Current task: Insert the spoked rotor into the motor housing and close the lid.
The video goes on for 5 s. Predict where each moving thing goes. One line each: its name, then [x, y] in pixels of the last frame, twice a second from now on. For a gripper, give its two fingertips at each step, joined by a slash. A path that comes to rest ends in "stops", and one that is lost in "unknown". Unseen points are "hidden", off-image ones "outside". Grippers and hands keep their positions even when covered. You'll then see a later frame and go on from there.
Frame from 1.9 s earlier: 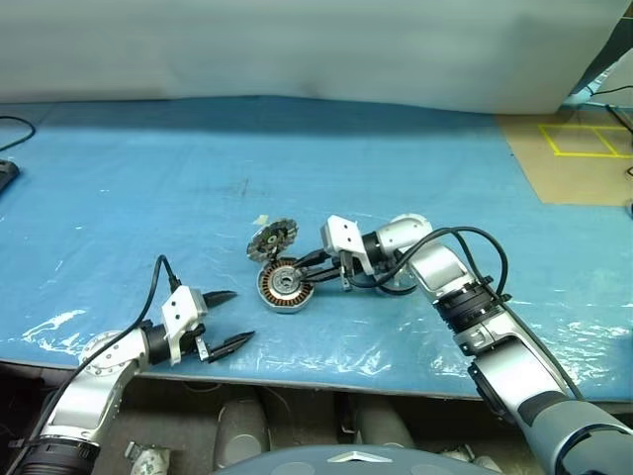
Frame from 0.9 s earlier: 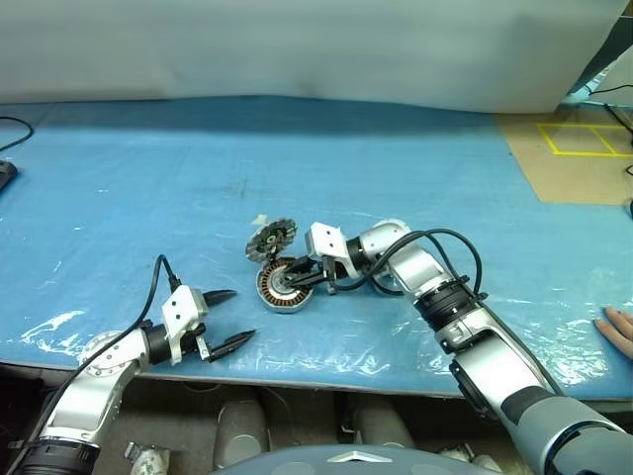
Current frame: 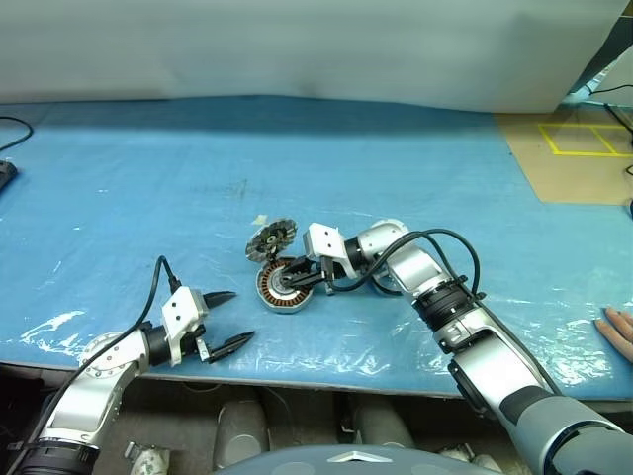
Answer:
right gripper: [280, 272]/[285, 286] [279, 273]/[284, 287] [277, 270]/[284, 291] [279, 275]/[282, 284] [281, 277]/[282, 280] [281, 277]/[282, 280] [346, 242]/[346, 246] [380, 238]/[383, 259] [398, 248]/[399, 273] [404, 258]/[405, 283] [401, 260]/[403, 284]

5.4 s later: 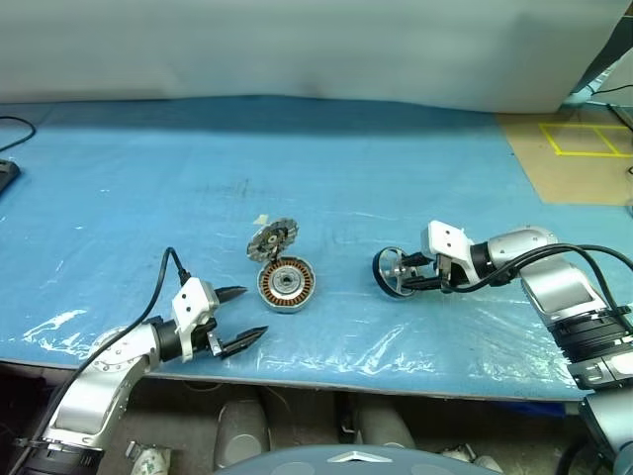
spoked rotor: [396, 272] [347, 267] [299, 267] [291, 271] [286, 273] [282, 277] [280, 281] stops
left gripper: [247, 289]/[268, 327] [244, 290]/[265, 328] [239, 292]/[260, 331] [238, 295]/[257, 333] [237, 296]/[256, 334] [236, 296]/[256, 334] [236, 296]/[256, 334] [236, 296]/[256, 334] [236, 297]/[256, 335] [237, 298]/[257, 335] [230, 290]/[251, 325]
right gripper: [400, 262]/[402, 285] [352, 254]/[356, 280] [305, 254]/[312, 281] [297, 258]/[305, 284] [291, 259]/[299, 285] [284, 258]/[298, 290] [277, 256]/[290, 292] [273, 262]/[279, 285] [272, 271]/[273, 274] [270, 266]/[271, 270] [274, 258]/[275, 262]

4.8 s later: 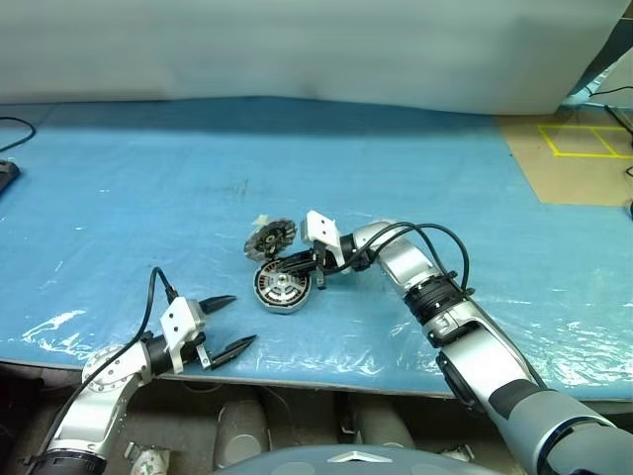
round silver lid: [270, 239] [270, 239] [273, 239] [277, 238] [286, 257] [291, 273] stops
left gripper: [237, 298]/[257, 335] [219, 278]/[242, 310] [224, 225]/[236, 234] [284, 184]/[286, 187] [311, 222]/[312, 225] [313, 272]/[314, 276] [297, 270]/[297, 274] [270, 267]/[271, 271] [262, 286]/[263, 290] [263, 290]/[264, 294] [260, 293]/[261, 296]
right gripper: [274, 265]/[275, 269] [274, 248]/[275, 252] [329, 233]/[329, 236] [340, 258]/[340, 261] [345, 255]/[345, 258] [346, 239]/[346, 242] [334, 226]/[334, 229] [312, 240]/[311, 249] [292, 247]/[291, 278] [283, 248]/[283, 288] [282, 253]/[282, 290]

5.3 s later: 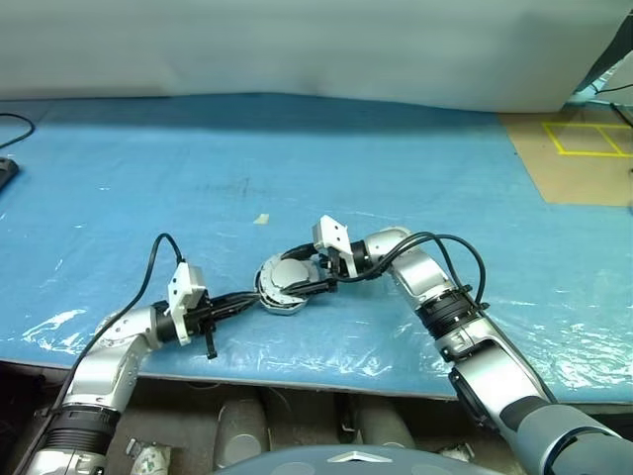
left gripper: [259, 294]/[260, 298] [260, 298]/[261, 301] [258, 304]/[259, 307] [261, 309]/[262, 312] [262, 307]/[263, 310] [263, 305]/[264, 308] [263, 300]/[264, 303] [255, 279]/[256, 282] [250, 264]/[251, 267] [254, 266]/[255, 269] [258, 275]/[259, 278]
right gripper: [281, 256]/[282, 291] [279, 253]/[280, 289] [276, 252]/[277, 288] [273, 255]/[273, 290] [270, 256]/[270, 290] stops

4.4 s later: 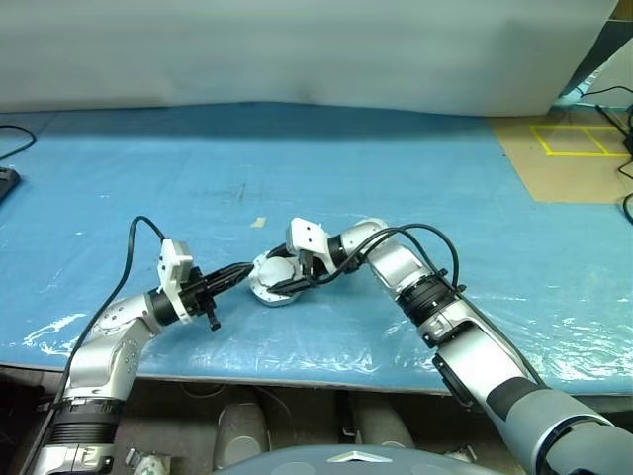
round motor housing with copper coils: [277, 279] [277, 277] [279, 278] [281, 285] [283, 287] [285, 285] [286, 285] [286, 285] [284, 284] [281, 282] [284, 226]
round silver lid: [277, 274] [277, 273] [279, 274] [280, 280] [283, 282] [285, 280] [286, 280] [286, 280] [283, 281] [280, 279] [284, 221]
left gripper: [253, 264]/[254, 267] [258, 274]/[259, 276] [261, 277]/[262, 280] [259, 273]/[260, 276] [262, 273]/[263, 276] [264, 274]/[265, 277] [264, 274]/[265, 277] [263, 274]/[264, 276] [263, 273]/[263, 276] [252, 246]/[252, 249] [260, 241]/[257, 248]
right gripper: [266, 256]/[267, 290] [267, 254]/[267, 288] [274, 251]/[274, 289] [285, 240]/[281, 279] [318, 233]/[309, 261] [333, 259]/[325, 269] [318, 276]/[318, 280] [303, 281]/[308, 286] [300, 279]/[305, 285] [299, 272]/[304, 282] [305, 216]/[307, 229]

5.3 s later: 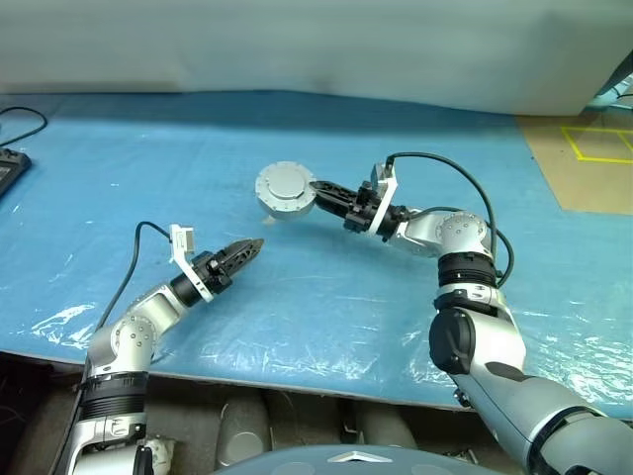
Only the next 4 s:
round motor housing with copper coils: [286, 192] [272, 199] [259, 229] [251, 229] [240, 222] [219, 199] [217, 206] stops
round silver lid: [286, 186] [272, 194] [259, 224] [251, 226] [240, 220] [219, 195] [217, 201] stops
left gripper: [264, 238]/[259, 247] [262, 225]/[253, 237] [256, 212]/[249, 233] [253, 214]/[246, 233] [242, 208]/[238, 226] [218, 182]/[216, 200] [216, 190]/[217, 207] [250, 192]/[266, 215] [270, 191]/[295, 218]
right gripper: [309, 183]/[309, 198] [296, 190]/[298, 205] [281, 216]/[286, 230] [280, 200]/[286, 215] [285, 183]/[292, 199] [300, 180]/[308, 190] [308, 190]/[310, 199] [351, 197]/[341, 217] [378, 206]/[361, 234]

